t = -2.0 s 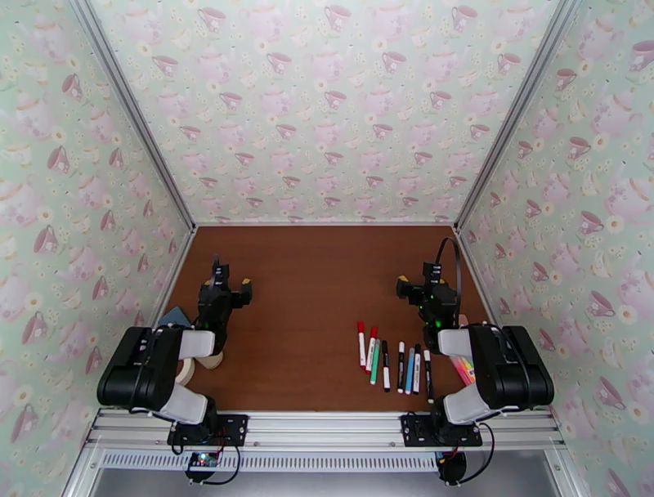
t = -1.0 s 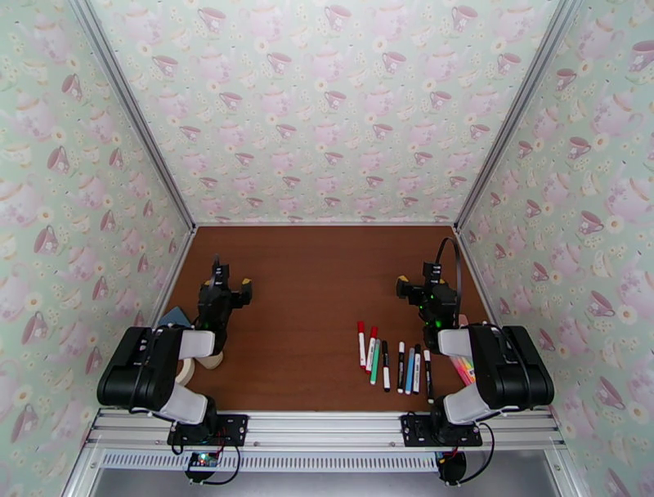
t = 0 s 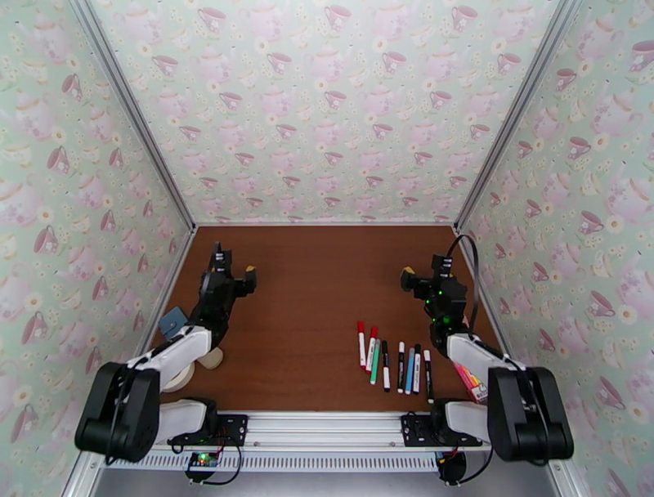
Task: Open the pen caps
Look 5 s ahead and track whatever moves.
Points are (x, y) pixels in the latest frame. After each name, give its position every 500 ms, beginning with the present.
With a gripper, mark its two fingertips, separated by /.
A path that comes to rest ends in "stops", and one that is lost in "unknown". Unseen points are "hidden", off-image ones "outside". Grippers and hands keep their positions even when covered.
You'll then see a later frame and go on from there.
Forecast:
white marker body with red end: (362, 350) (362, 350) (362, 350) (362, 350) (362, 350) (362, 350) (361, 350) (357, 344) (345, 326) (331, 312) (326, 310)
red marker cap: (361, 327) (361, 327) (361, 327) (361, 327) (361, 327) (361, 327) (361, 327) (361, 327) hidden (334, 287) (329, 285)
left gripper: (251, 267)/(207, 270) (284, 283)/(262, 284) (308, 298)/(301, 296) (308, 309)/(301, 307) (307, 314)/(301, 311) (307, 313)/(301, 310) (307, 311)/(301, 309) (307, 310)/(302, 308) (313, 311)/(307, 309) (324, 309)/(318, 308) (331, 303)/(326, 304)
right gripper: (407, 268)/(448, 274) (390, 281)/(412, 284) (375, 293)/(385, 294) (362, 308)/(379, 310) (356, 318)/(375, 320) (354, 324)/(371, 325) (355, 327)/(367, 328) (353, 321)/(362, 322) (343, 300)/(350, 303) (332, 285)/(337, 288) (327, 283)/(331, 286)

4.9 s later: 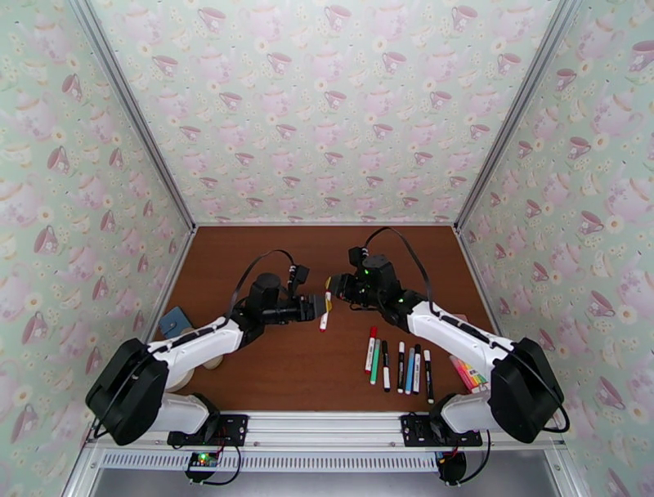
left gripper: (331, 303)/(326, 304) (332, 303)/(327, 304) (333, 306)/(330, 308) (331, 309)/(328, 310) (330, 312)/(327, 313) (331, 317)/(327, 317) stops

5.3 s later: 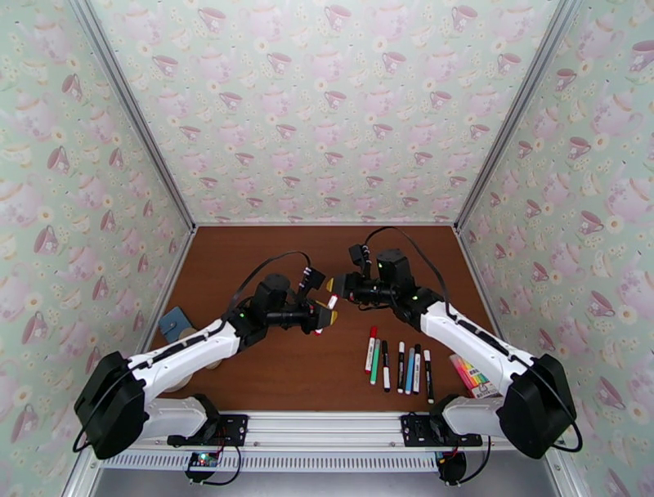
white marker body with red end: (326, 315) (325, 322) (306, 314) (301, 313) (299, 312) (297, 311) (296, 313) (290, 310) (282, 302) (276, 297) (276, 302)
red marker cap: (337, 289) hidden hidden hidden hidden (370, 292) (370, 292) (372, 292) hidden hidden hidden
left gripper: (336, 316)/(333, 316) (330, 331)/(327, 330) (313, 321)/(310, 321) (309, 318)/(306, 318) (307, 316)/(304, 316) (306, 315)/(302, 315) (304, 317)/(301, 317) (298, 314)/(293, 313) (288, 306)/(282, 305) (281, 301)/(275, 300) (282, 304)/(273, 303)
right gripper: (327, 284)/(331, 286) (346, 262)/(350, 265) (348, 272)/(353, 275) (355, 280)/(360, 282) (360, 287)/(368, 288) (362, 290)/(373, 291) (361, 290)/(377, 291) (357, 286)/(375, 289) (352, 285)/(366, 289) (348, 288)/(358, 290) (349, 288)/(358, 290)

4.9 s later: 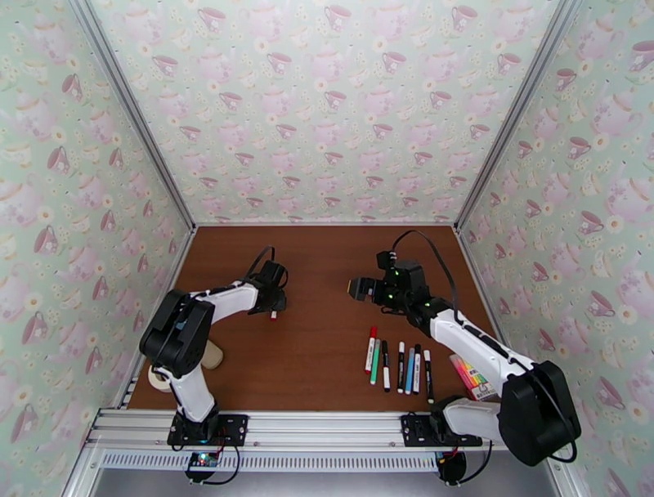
white marker body with red end: (370, 355) (370, 355) (370, 355) (370, 355) (370, 355) (370, 355) (369, 355) (367, 352) (357, 336) (343, 315) (337, 310)
left gripper: (281, 304)/(274, 303) (285, 303)/(267, 302) (292, 297)/(264, 297) (312, 291)/(290, 291) (339, 302)/(329, 301) (347, 312)/(338, 310) (347, 312)/(338, 310) (345, 310)/(337, 308) stops
right gripper: (348, 287)/(358, 289) (350, 289)/(359, 291) (356, 293)/(366, 295) (367, 305)/(379, 307) (370, 319)/(386, 322) (368, 326)/(383, 329) (367, 329)/(379, 332) (364, 328)/(373, 330) (356, 311)/(363, 313) (344, 289)/(349, 292) (340, 284)/(344, 287)

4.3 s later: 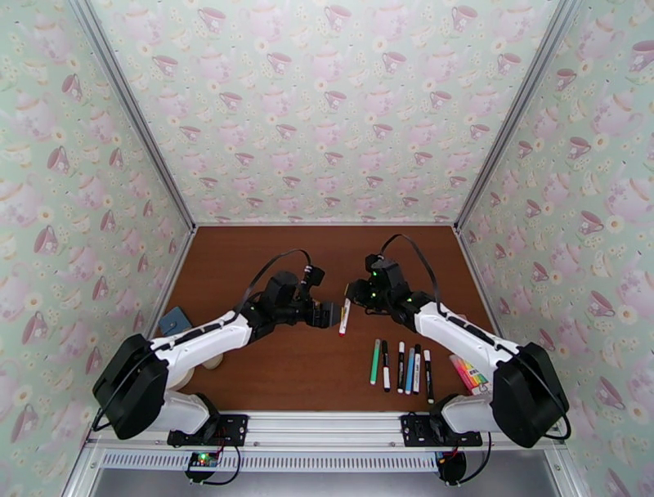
white marker body with red end: (344, 317) (339, 312) (333, 307) (331, 306) (333, 309) (334, 311) (335, 311) (335, 311) (337, 315) (332, 317) (326, 313)
left gripper: (343, 314)/(336, 313) (342, 311)/(337, 311) (341, 308)/(337, 309) (341, 309)/(337, 310) (342, 313)/(339, 313) (343, 315)/(340, 315) (343, 315)/(340, 315) (344, 316)/(341, 316) (344, 323)/(341, 323) (338, 326)/(335, 326) (332, 322)/(329, 322)
right gripper: (345, 290)/(350, 293) (341, 286)/(346, 288) (337, 281)/(341, 283) (336, 279)/(340, 281) (335, 281)/(340, 283) (335, 282)/(339, 284) (335, 282)/(339, 284) (336, 282)/(340, 284) (344, 279)/(348, 281) (358, 275)/(362, 278) (367, 276)/(372, 279)

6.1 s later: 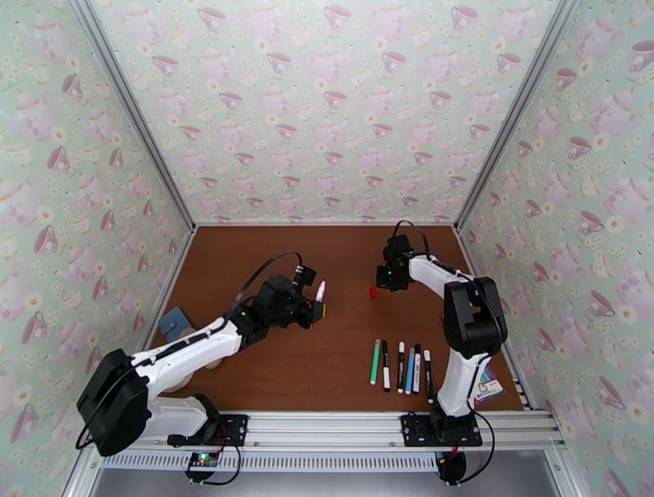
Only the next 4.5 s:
white marker body with red end: (318, 301) (318, 303) (318, 305) (318, 306) (310, 305) (298, 303) (292, 301) (290, 304) stops
left gripper: (325, 310)/(322, 310) (325, 312)/(322, 312) (326, 313)/(323, 313) (326, 314)/(323, 314) (318, 313)/(314, 313) (304, 312)/(299, 311) (296, 310)/(291, 309) (295, 313)/(287, 311) (297, 309)/(284, 307) (299, 305)/(282, 303)
right gripper: (378, 284)/(385, 286) (376, 286)/(384, 288) (375, 288)/(384, 290) (373, 288)/(386, 290) (370, 288)/(384, 291) (368, 289)/(378, 291) (362, 288)/(371, 291) (360, 289)/(369, 291) (357, 296)/(367, 298) (355, 303)/(366, 305)

